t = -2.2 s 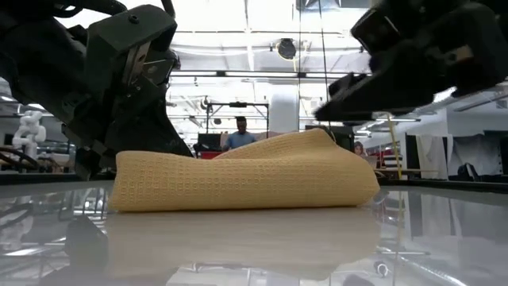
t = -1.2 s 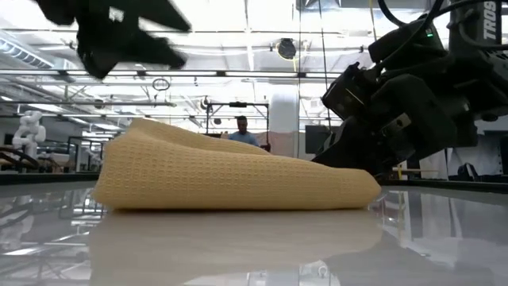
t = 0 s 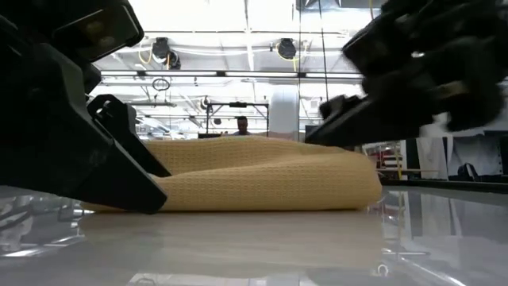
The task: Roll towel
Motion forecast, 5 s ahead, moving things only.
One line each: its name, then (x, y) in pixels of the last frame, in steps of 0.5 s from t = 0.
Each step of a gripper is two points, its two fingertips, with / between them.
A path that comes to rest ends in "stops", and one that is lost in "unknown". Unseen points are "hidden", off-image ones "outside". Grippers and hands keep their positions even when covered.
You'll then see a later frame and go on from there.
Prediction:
yellow waffle-weave towel: (237, 176) (236, 177) (231, 177) (225, 175) (228, 177) (238, 158) (233, 136) (223, 123) (212, 123) (190, 132) (163, 152)
robot's left gripper: (171, 193)/(153, 209) (170, 194)/(151, 211) (174, 190)/(154, 208) (186, 87)/(173, 63) (151, 172)/(120, 198) (148, 175)/(145, 177) (173, 68)/(172, 66) (152, 65)/(152, 63) (131, 76)/(131, 74) (100, 82)/(98, 79) (92, 113)/(92, 111)
robot's right gripper: (316, 140)/(303, 144) (404, 142)/(339, 134) (353, 187)/(309, 173) (349, 195)/(308, 186) (343, 195)/(313, 188) (327, 149)/(324, 149) (311, 106)/(310, 107) (302, 97)/(301, 99) (290, 88)/(290, 90) (274, 99)/(273, 102) (255, 124)/(255, 126)

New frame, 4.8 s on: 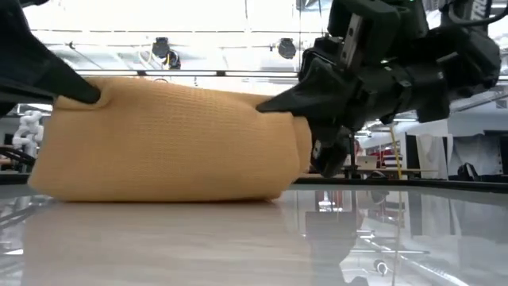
yellow waffle-weave towel: (171, 143) (151, 164) (142, 165) (134, 165) (123, 164) (121, 161) (151, 162) (197, 164) (203, 162) (204, 163) (206, 167)
robot's left gripper: (92, 100)/(92, 98) (89, 142)/(90, 141) (80, 150)/(81, 148) (79, 150)/(80, 147) (58, 121)/(56, 109) (9, 144)/(5, 137) (74, 182)/(77, 186) (132, 164)/(130, 172) (144, 25)/(136, 1) (165, 121)/(134, 132) (168, 128)/(146, 153)
robot's right gripper: (260, 119)/(260, 121) (256, 140)/(257, 146) (280, 120)/(265, 129) (218, 116)/(217, 119) (185, 170)/(185, 170) (197, 187)/(197, 187) (227, 188)/(227, 188) (249, 164)/(249, 164) (280, 114)/(278, 117) (356, 130)/(321, 121) (309, 138)/(285, 132)

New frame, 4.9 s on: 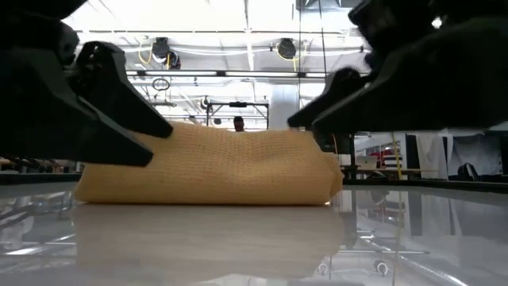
yellow waffle-weave towel: (206, 166) (205, 171) (204, 175) (203, 180) (206, 161) (211, 154) (208, 147) (211, 157) (218, 172) (219, 172) (209, 172)
robot's left gripper: (168, 129)/(144, 155) (173, 105)/(157, 126) (143, 156)/(121, 187) (130, 181)/(112, 203) (123, 129)/(122, 129) (120, 151)/(118, 150) (140, 116)/(138, 111) (128, 142)/(126, 139) (139, 176)/(138, 174) (137, 177)/(137, 175) (143, 170)/(142, 168)
robot's right gripper: (315, 124)/(290, 120) (290, 173)/(275, 161) (290, 202)/(275, 185) (281, 193)/(272, 182) (287, 141)/(286, 142) (293, 147)/(292, 152) (303, 127)/(301, 136) (300, 144)/(299, 151) (311, 174)/(310, 187) (323, 65)/(311, 87) (255, 151)/(255, 152)

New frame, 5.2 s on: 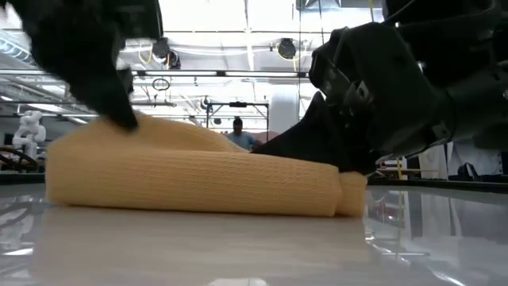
robot's left gripper: (138, 141)/(133, 134) (191, 77)/(183, 64) (184, 167)/(181, 170) (182, 141)/(179, 141) (204, 80)/(203, 76) (174, 154)/(173, 155) (209, 36)/(210, 32) (230, 22)/(230, 17) (199, 72)/(199, 72) (154, 83)/(154, 83) (149, 66)/(149, 66)
robot's right gripper: (245, 168)/(246, 169) (245, 172)/(245, 172) (247, 178)/(247, 178) (247, 110)/(247, 110) (244, 177)/(244, 177) (241, 160)/(241, 160) (291, 39)/(291, 39) (382, 57)/(382, 57) (409, 93)/(409, 93) (408, 88)/(408, 88) (413, 76)/(413, 76)

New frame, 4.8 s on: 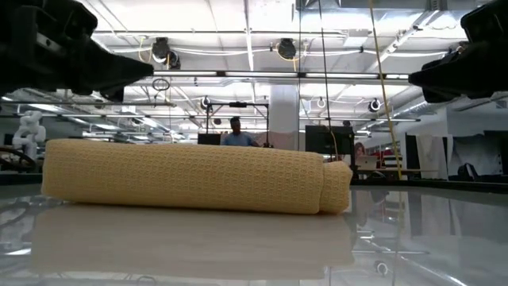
robot's left gripper: (152, 71)/(152, 71) (142, 62)/(142, 62) (128, 71)/(128, 71) (118, 65)/(118, 65) (127, 64)/(127, 64) (131, 74)/(130, 74) (123, 68)/(123, 68) stops
robot's right gripper: (409, 80)/(409, 80) (428, 54)/(428, 54) (432, 42)/(432, 42) (417, 58)/(417, 58) (417, 59)/(417, 59) (418, 59)/(418, 59) (415, 70)/(415, 70) (413, 58)/(413, 58) (410, 66)/(410, 66) (404, 71)/(404, 71) (404, 71)/(404, 71)

